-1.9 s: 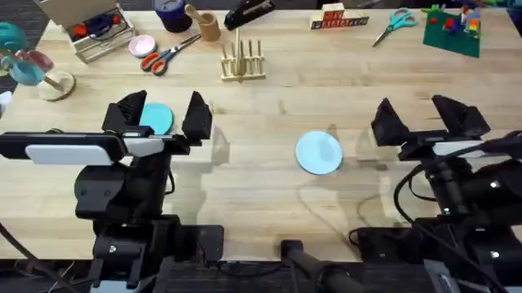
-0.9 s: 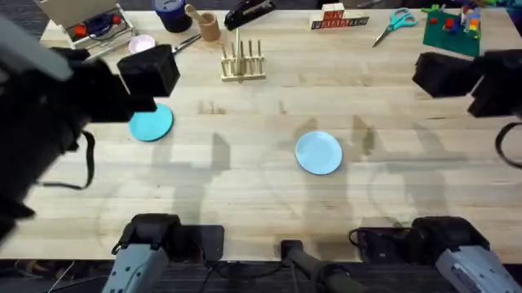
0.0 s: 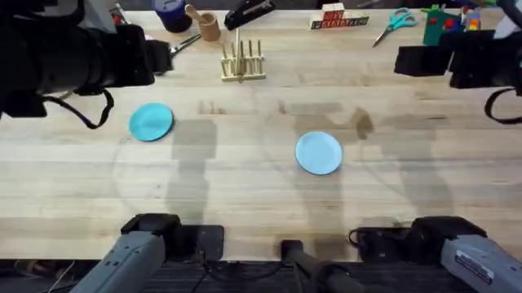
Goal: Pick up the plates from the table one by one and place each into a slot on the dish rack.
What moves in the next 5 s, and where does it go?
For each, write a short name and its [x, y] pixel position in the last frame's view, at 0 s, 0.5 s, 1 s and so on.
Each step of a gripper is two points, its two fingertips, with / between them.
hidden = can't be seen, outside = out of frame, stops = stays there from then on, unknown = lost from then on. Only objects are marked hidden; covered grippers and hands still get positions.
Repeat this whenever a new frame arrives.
robot's left gripper: [145, 59]/[157, 58] [137, 66]/[137, 66] [113, 86]/[113, 86] [115, 105]/[115, 105] [110, 117]/[110, 117] [120, 120]/[120, 120] [129, 117]/[129, 117] [135, 122]/[135, 122] stops
robot's right gripper: [404, 60]/[456, 58] [404, 60]/[456, 58] [404, 60]/[456, 58] [404, 60]/[456, 58] [404, 60]/[456, 58] [404, 60]/[456, 58] [404, 60]/[456, 58] [404, 60]/[456, 58] [404, 58]/[455, 59] [328, 59]/[365, 62] [245, 66]/[278, 70]

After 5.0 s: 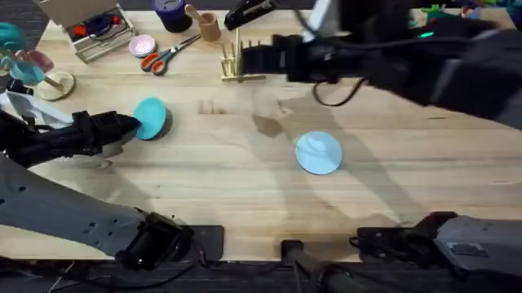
teal plate: [149, 119] [149, 119] [149, 119] [149, 119] [149, 119] [148, 118] [149, 118] [161, 105] [172, 85] [215, 69] [250, 26]
robot's left gripper: [135, 121]/[135, 121] [135, 121]/[135, 121] [135, 121]/[135, 121] [135, 121]/[135, 121] [135, 121]/[135, 121] [134, 121]/[134, 121] [134, 120]/[134, 120] [134, 121]/[134, 121] [122, 86]/[122, 86] [132, 72]/[132, 72] [146, 63]/[146, 63]
robot's right gripper: [245, 66]/[278, 70] [209, 94]/[238, 96] [165, 92]/[197, 92] [143, 105]/[176, 104] [136, 108]/[170, 111] [142, 116]/[159, 118] [153, 118]/[153, 118] [169, 107]/[169, 107] [181, 87]/[181, 87] [218, 65]/[218, 65] [260, 25]/[261, 24]

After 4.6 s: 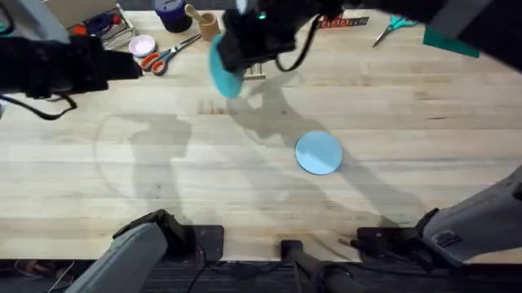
teal plate: [226, 66] [256, 16] [266, 4] [264, 3] [258, 13] [251, 26] [247, 33] [245, 35] [246, 32] [246, 47] [246, 51]
robot's left gripper: [135, 69]/[135, 69] [151, 61]/[151, 61] [150, 48]/[176, 51] [132, 46]/[190, 50] [132, 46]/[190, 50] [132, 46]/[190, 50] [132, 48]/[189, 53] stops
robot's right gripper: [234, 66]/[234, 66] [265, 12]/[265, 12] outside outside outside [258, 17]/[259, 17] [254, 22]/[254, 22] [251, 29]/[251, 29] [254, 25]/[254, 25] [253, 39]/[253, 39] [253, 41]/[253, 41]

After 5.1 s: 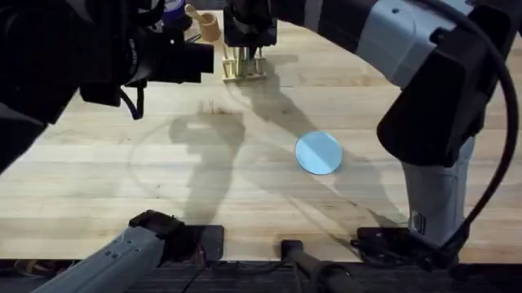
robot's left gripper: [132, 51]/[189, 55] [132, 51]/[189, 56] [132, 51]/[189, 55] [132, 51]/[189, 56] [143, 53]/[199, 58] [176, 62]/[226, 67] [216, 82]/[221, 81] [266, 98]/[267, 98] [303, 135]/[303, 135] [312, 140]/[312, 140] [310, 148]/[310, 148]
robot's right gripper: [253, 41]/[253, 41] [250, 41]/[256, 41] [251, 19]/[265, 18] [276, 6]/outside [383, 22]/[451, 17] [379, 91]/[432, 95] [385, 100]/[428, 108] stops

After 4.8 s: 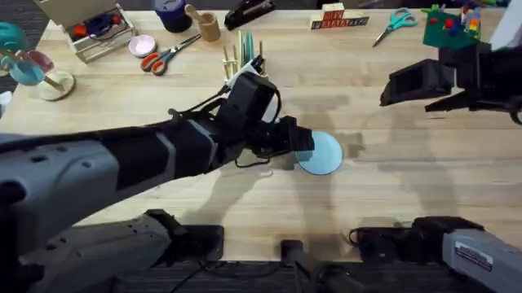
robot's right gripper: [387, 101]/[429, 106] [387, 101]/[429, 106] [387, 101]/[429, 106] [385, 102]/[426, 107] [356, 131]/[387, 138] [346, 138]/[370, 148] [341, 141]/[363, 151] [334, 142]/[354, 155] [330, 143]/[350, 153] [319, 142]/[335, 153] [331, 148]/[331, 149]

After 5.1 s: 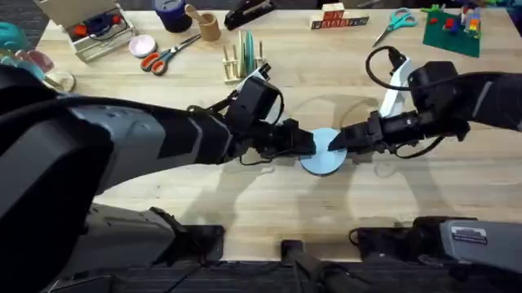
light blue plate: [323, 151] [323, 148] [331, 112] [321, 75] [298, 33] [281, 9] [267, 2] [267, 4] [265, 14] [261, 26] [260, 25]
robot's left gripper: [312, 150]/[312, 150] [311, 146]/[311, 146] [280, 140]/[280, 140] [223, 125]/[223, 125] [177, 98]/[227, 100] stops
robot's right gripper: [331, 148]/[331, 148] [332, 147]/[333, 147] [342, 110]/[342, 110] [334, 69]/[334, 69] [308, 28]/[308, 28] outside outside outside [273, 5]/[273, 5] [268, 20]/[268, 20] [268, 15]/[268, 15]

